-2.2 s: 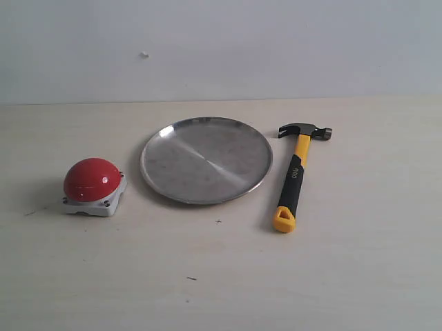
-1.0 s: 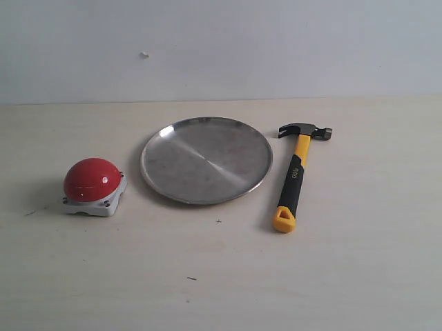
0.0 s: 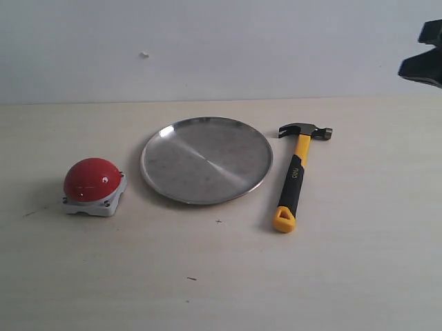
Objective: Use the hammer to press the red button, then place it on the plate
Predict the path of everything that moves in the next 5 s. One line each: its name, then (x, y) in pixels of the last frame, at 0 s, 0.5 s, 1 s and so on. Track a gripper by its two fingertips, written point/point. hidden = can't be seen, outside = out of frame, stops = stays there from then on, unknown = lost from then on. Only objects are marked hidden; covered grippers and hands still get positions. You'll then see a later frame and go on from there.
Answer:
black and yellow claw hammer: (296, 172) (296, 172) (296, 172) (296, 172) (296, 172) (296, 172) (296, 172) (298, 172) (310, 147) (320, 99) (312, 69)
robot's right gripper: (399, 69)/(399, 69) (388, 34)/(388, 33) (316, 121)/(316, 121) (282, 135)/(317, 140) (293, 136)/(325, 145) (291, 141)/(322, 150) (294, 141)/(321, 148) (297, 146)/(312, 150) (299, 137)/(314, 139) (310, 61)/(328, 63) outside

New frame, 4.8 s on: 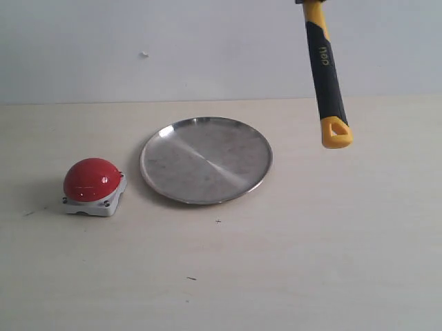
black and yellow claw hammer: (323, 56) (294, 88) (288, 89) (285, 90) (283, 90) (280, 90) (247, 88) (195, 83) (142, 79) (83, 125) (50, 172)
robot's left gripper: outside outside outside (97, 80)/(111, 73) (242, 113)/(273, 116) (283, 111)/(313, 111) (286, 113)/(302, 113) (267, 105)/(281, 103) (145, 87)/(162, 90) (52, 135)/(73, 141) (18, 193)/(39, 196)
robot's right gripper: outside (268, 16)/(289, 16) (265, 16)/(285, 16) (264, 17)/(284, 17) (261, 17)/(281, 19) (261, 18)/(281, 20) (261, 19)/(281, 20) (256, 19)/(297, 22) (310, 82)/(351, 72) (339, 116)/(339, 116) (386, 174)/(386, 174)

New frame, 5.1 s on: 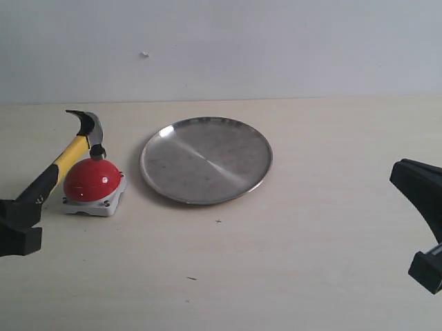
black and yellow claw hammer: (48, 180) (3, 77) (33, 165) (95, 142) (157, 118) (196, 112) (199, 130) (206, 140) (207, 143) (207, 150) (205, 150)
red dome button on grey base: (94, 187) (94, 187) (101, 177) stops
robot's left gripper: (17, 202)/(38, 206) outside (4, 195)/(25, 197) (78, 131)/(96, 131) (161, 120)/(174, 116) (194, 125)/(205, 119) (202, 144)/(214, 139) (203, 152)/(215, 146) (204, 154)/(216, 149) (197, 159)/(221, 149) (208, 89)/(209, 88)
robot's right gripper: (392, 171)/(392, 170) (396, 166)/(396, 166) (396, 168)/(396, 168) (395, 173)/(396, 173) (393, 187)/(394, 186) stops

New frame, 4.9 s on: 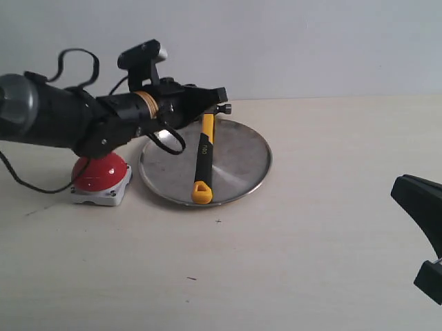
robot's left gripper: (208, 104)/(214, 102) (151, 75)/(151, 76) (72, 116)/(73, 116) outside outside outside outside outside stops
robot's right gripper: (393, 185)/(394, 185) (393, 190)/(394, 190) (394, 190)/(394, 189) (394, 190)/(394, 189) (394, 190)/(394, 189) (394, 190)/(394, 189) (394, 190)/(394, 189) (394, 190)/(394, 190) outside outside outside

